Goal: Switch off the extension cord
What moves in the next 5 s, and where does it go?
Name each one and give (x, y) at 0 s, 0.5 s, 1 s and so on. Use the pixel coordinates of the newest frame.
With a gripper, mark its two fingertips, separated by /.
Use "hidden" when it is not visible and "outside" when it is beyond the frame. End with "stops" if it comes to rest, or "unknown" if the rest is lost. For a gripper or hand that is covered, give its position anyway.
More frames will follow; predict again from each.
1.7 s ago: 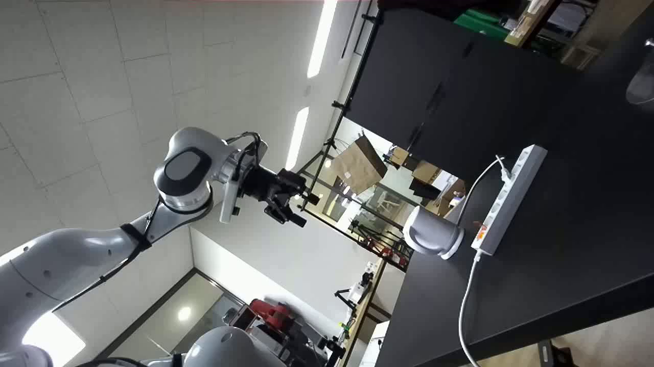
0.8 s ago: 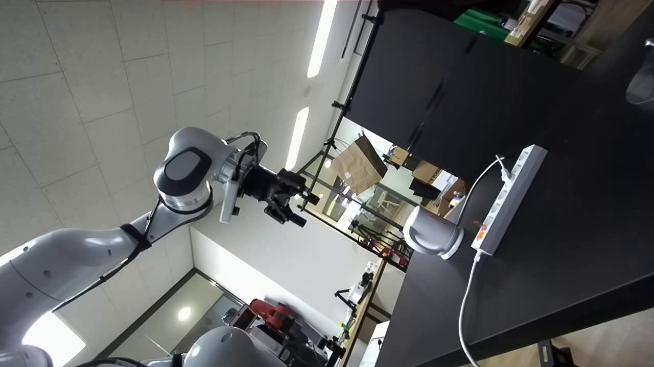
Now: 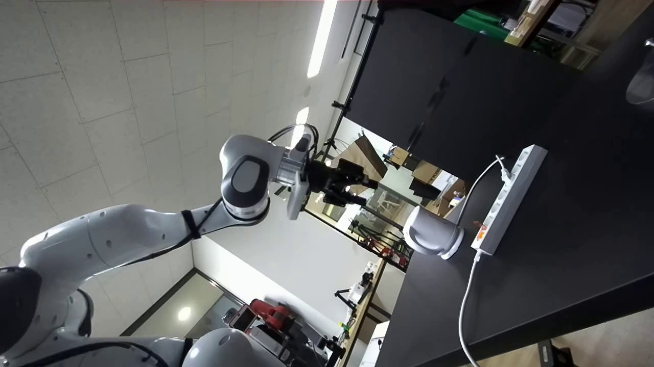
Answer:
black robot gripper: (377, 187)/(366, 203) (408, 197)/(403, 203) (419, 198)/(415, 202) (428, 198)/(425, 201) (433, 198)/(430, 201) (443, 208)/(441, 212) (455, 216)/(453, 219) (461, 219)/(459, 222) (462, 220)/(460, 223) (470, 227)/(468, 230) (474, 231)/(472, 234)

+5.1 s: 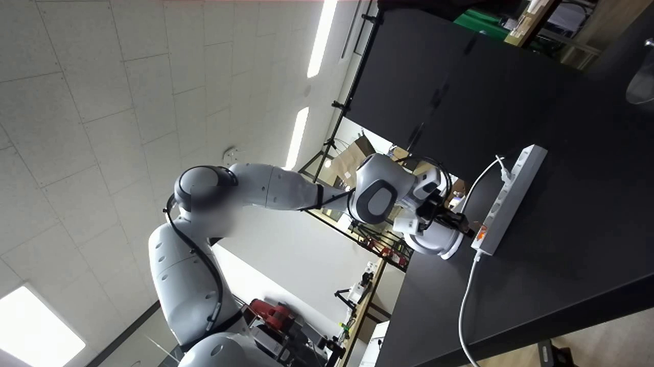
white power strip: (509, 200) (509, 200) (509, 200) (509, 200) (509, 200) (509, 200) (505, 203) (501, 208) (497, 212) stops
black robot gripper: (475, 232)/(473, 236) (480, 234)/(478, 237) (481, 234)/(479, 238) (482, 234)/(480, 238) (482, 233)/(480, 236) (482, 232)/(480, 236) (477, 236)/(475, 239) (471, 240)/(469, 243) (463, 243)/(460, 246) (446, 236)/(442, 242) (437, 228)/(428, 240)

